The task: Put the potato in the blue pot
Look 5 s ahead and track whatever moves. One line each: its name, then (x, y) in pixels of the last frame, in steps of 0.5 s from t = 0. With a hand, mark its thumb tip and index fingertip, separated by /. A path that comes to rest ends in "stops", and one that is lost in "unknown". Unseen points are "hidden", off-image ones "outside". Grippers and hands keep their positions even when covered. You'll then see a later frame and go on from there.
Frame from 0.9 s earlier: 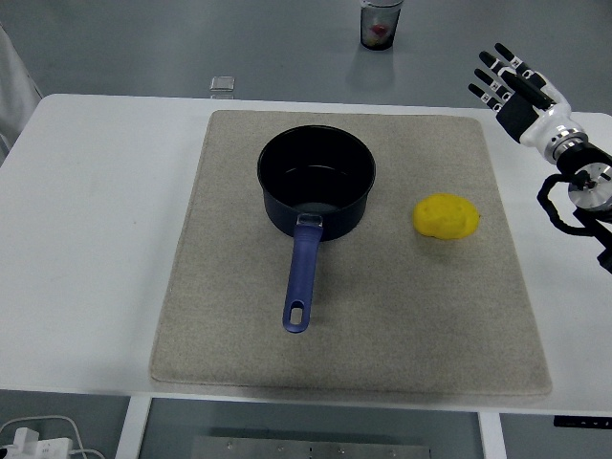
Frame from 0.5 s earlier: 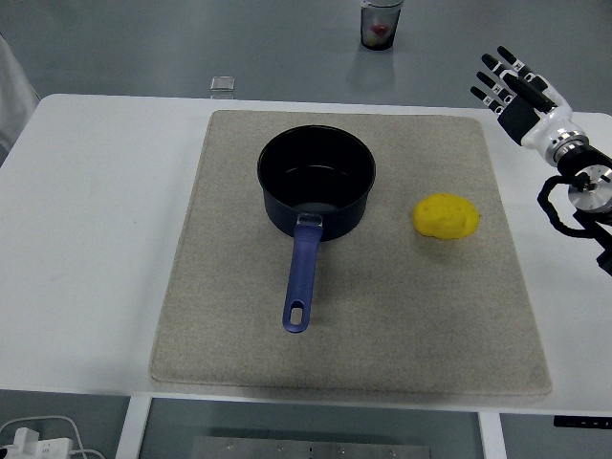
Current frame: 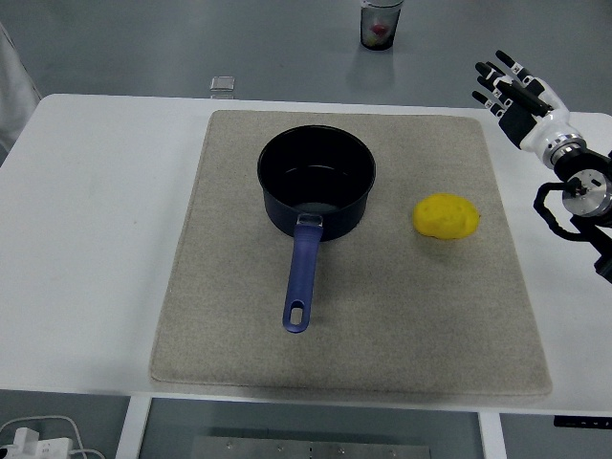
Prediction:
robot hand: (498, 83)/(498, 53) (486, 91)/(487, 52) (467, 97)/(480, 55) (448, 107)/(467, 63) (444, 139)/(449, 86) (444, 177)/(434, 116) (450, 218)/(423, 158) (452, 239)/(419, 181) (450, 242)/(418, 184) (448, 238)/(419, 193) (447, 234)/(420, 189)

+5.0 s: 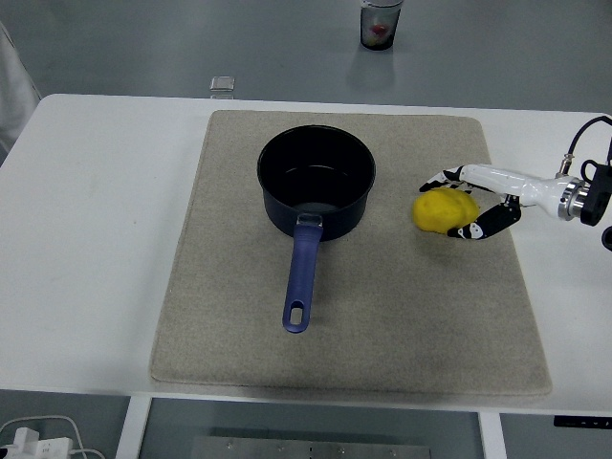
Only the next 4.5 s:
yellow potato: (445, 210) (437, 156) (359, 132) (327, 138) (315, 154) (307, 161) (301, 193) (323, 194) (331, 195) (331, 195)
robot hand: (447, 233)/(420, 189) (438, 180)/(411, 133) (363, 157)/(332, 109) (332, 162)/(299, 115) (321, 176)/(291, 128) (315, 182)/(285, 127) (320, 180)/(286, 116) (338, 141)/(325, 74) (372, 113)/(377, 54) (430, 112)/(426, 69)

